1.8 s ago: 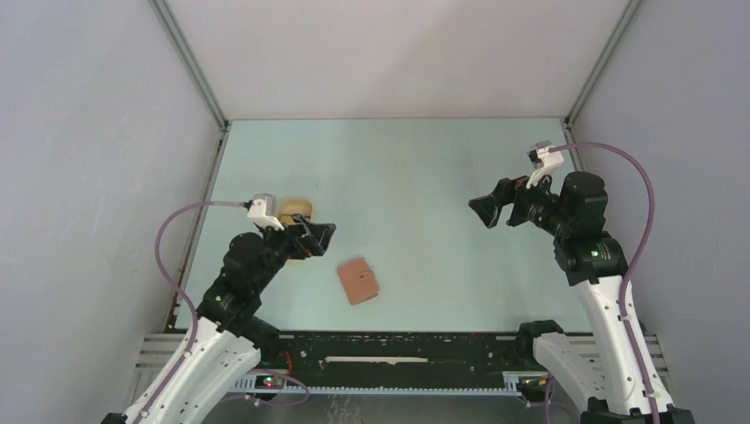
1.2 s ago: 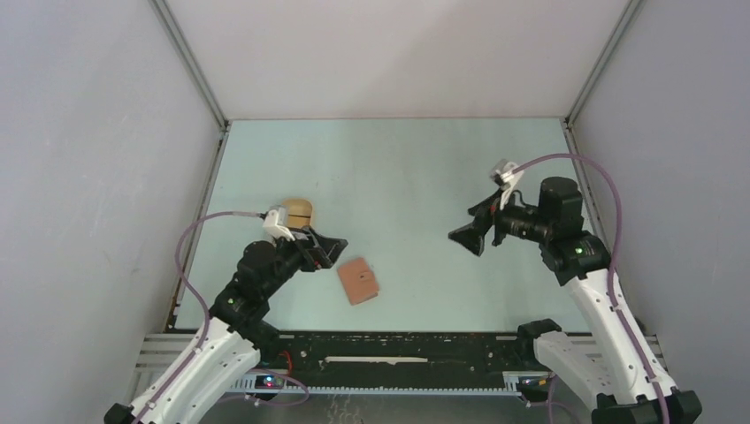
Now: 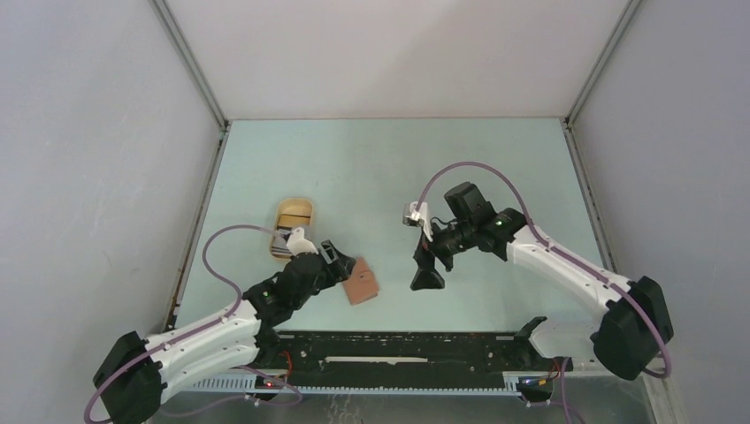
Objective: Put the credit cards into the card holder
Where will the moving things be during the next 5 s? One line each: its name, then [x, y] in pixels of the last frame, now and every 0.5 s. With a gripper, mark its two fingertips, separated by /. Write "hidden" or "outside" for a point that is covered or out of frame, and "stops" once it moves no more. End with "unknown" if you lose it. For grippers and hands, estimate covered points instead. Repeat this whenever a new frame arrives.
brown leather card holder: [359, 281] [359, 281] [359, 281] [358, 281] [384, 266] [415, 248] [417, 250] [413, 257] [414, 259] [416, 260] [418, 265]
robot's left gripper: [334, 267]/[353, 260] [337, 265]/[352, 258] [340, 266]/[351, 261] [343, 263]/[353, 260] [346, 260]/[363, 257] [370, 244]/[388, 260] [390, 254]/[400, 269] [402, 248]/[407, 261] [408, 255]/[408, 255] [410, 254]/[410, 254] [424, 261]/[424, 261]
robot's right gripper: [411, 287]/[414, 260] [384, 279]/[393, 274] [377, 285]/[384, 286] [374, 289]/[374, 289] [392, 269]/[392, 269] [432, 259]/[432, 259] [437, 261]/[437, 261] [433, 268]/[433, 268] [433, 269]/[433, 269] [447, 268]/[445, 245] [437, 289]/[431, 264]

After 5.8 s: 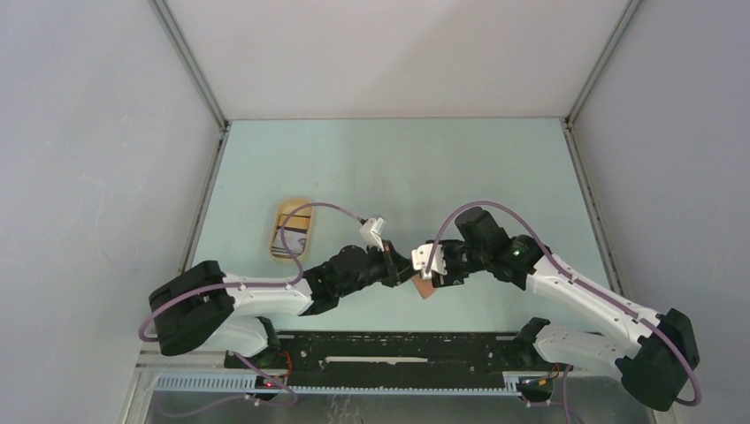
brown leather card holder: [422, 274] [422, 275] [422, 276] [421, 271] [420, 265] [418, 264] [414, 264] [431, 260] [436, 261] [456, 237] [453, 213]
robot's left gripper: [421, 267]/[421, 267] [422, 267]/[422, 267] [419, 268]/[419, 268] [416, 263]/[416, 263] [413, 259]/[413, 259] [412, 259]/[412, 259] [408, 260]/[408, 260] [386, 254]/[400, 261] [379, 253]/[394, 261] [384, 261]/[398, 270] [383, 263]/[399, 274]
robot's right gripper: [432, 278]/[429, 259] [429, 272]/[427, 261] [427, 269]/[427, 266] [434, 261]/[434, 257] [439, 255]/[444, 237] [431, 255]/[435, 245] [434, 249]/[434, 249] [440, 246]/[440, 246] [449, 242]/[449, 242] [464, 216]/[464, 216] [455, 186]/[455, 186]

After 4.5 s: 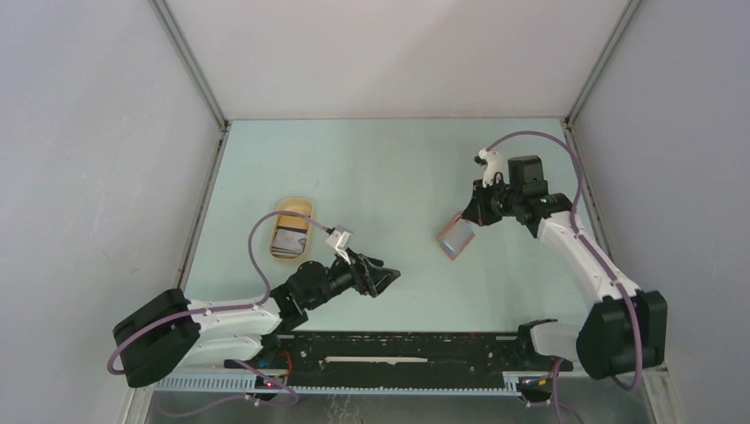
brown leather card holder: [457, 235] [453, 211] [449, 192] [448, 195] [444, 202] [439, 225] [432, 240] [424, 239] stops
robot's left gripper: [384, 261]/[398, 270] [383, 263]/[399, 274] [384, 261]/[399, 272] [385, 260]/[400, 271] [387, 259]/[401, 272] [399, 269]/[410, 273] [404, 262]/[413, 261] [391, 257]/[401, 256] stops
robot's right gripper: [463, 215]/[463, 215] [454, 184]/[454, 184] [458, 169]/[459, 168] [457, 177]/[472, 171] [458, 188]/[458, 188] [454, 233]/[454, 233] [446, 233]/[446, 233] stops

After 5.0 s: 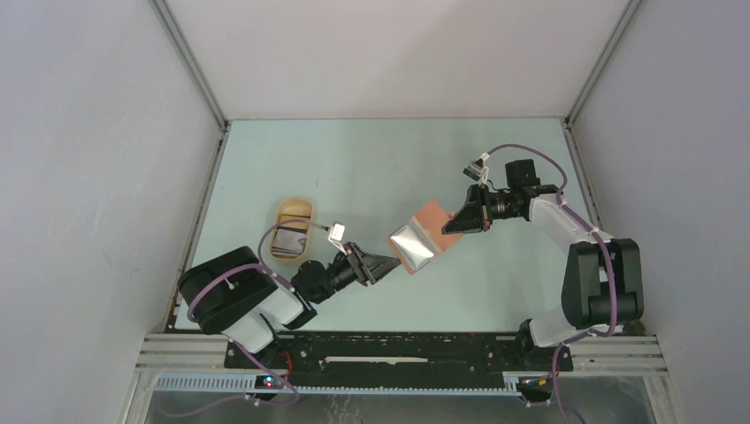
brown leather card holder: [425, 237] [425, 238] [425, 238] [425, 238] [425, 238] [424, 236] [420, 238] [414, 248] [413, 259] [416, 264] [417, 265]
robot's left gripper: [395, 258]/[399, 259] [400, 256]/[403, 257] [400, 256]/[402, 257] [400, 255]/[402, 256] [401, 257]/[404, 258] [404, 257]/[404, 257] [401, 258]/[401, 258] [400, 263]/[400, 263] [401, 270]/[401, 270] [401, 278]/[401, 278] [403, 278]/[403, 278]
robot's right gripper: [443, 230]/[443, 230] [442, 231]/[442, 231] [442, 231]/[442, 231] [441, 232]/[441, 232] [441, 232]/[441, 232] [442, 232]/[442, 232] [444, 232]/[446, 229] [445, 240]/[450, 226] [425, 258]/[430, 246] stops

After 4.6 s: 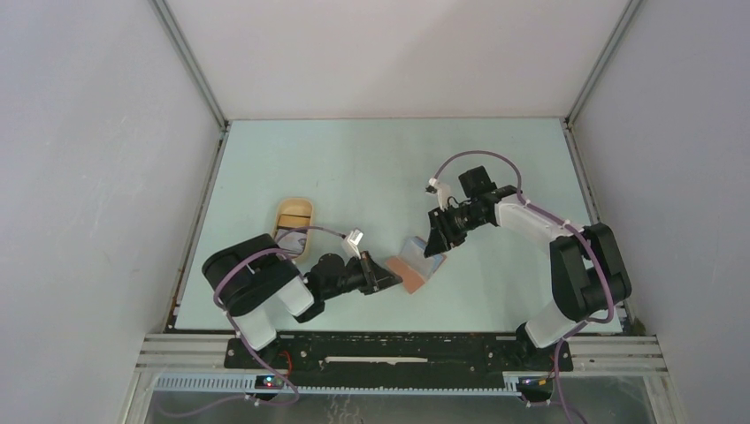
robot's left gripper: [402, 278]/[402, 278] [403, 278]/[403, 278] [403, 278]/[403, 278] [403, 278]/[403, 278] [404, 279]/[404, 279] [404, 279]/[404, 279] [403, 279]/[403, 279] [403, 278]/[403, 278] [397, 275]/[399, 274] [383, 265]/[386, 265] [394, 262]/[395, 262]
robot's right gripper: [425, 254]/[429, 252] [426, 256]/[430, 253] [428, 257]/[434, 253] [428, 258]/[435, 254] [427, 261]/[434, 258] [431, 258]/[439, 255] [427, 259]/[432, 257] [423, 264]/[425, 263] [414, 275]/[418, 273] [408, 283]/[414, 280] [406, 282]/[412, 280]

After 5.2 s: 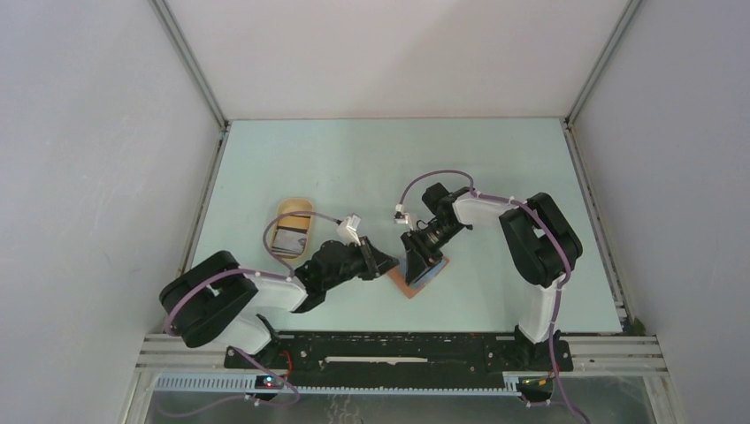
robot's left gripper: [397, 260]/[397, 260] [402, 264]/[402, 264] [400, 270]/[400, 270] [400, 272]/[400, 272] [399, 272]/[399, 272] [399, 260]/[400, 261] [392, 254]/[393, 254] [380, 261]/[387, 263] [407, 267]/[407, 267] [402, 270]/[402, 270] [401, 270]/[401, 270]
robot's right gripper: [407, 283]/[412, 280] [408, 281]/[413, 279] [415, 265]/[417, 264] [426, 264]/[426, 263] [418, 259]/[419, 257] [415, 254]/[416, 239] [419, 264]/[419, 263] [409, 282]/[409, 282] [409, 277]/[409, 277] [413, 265]/[413, 265] [422, 266]/[421, 262]

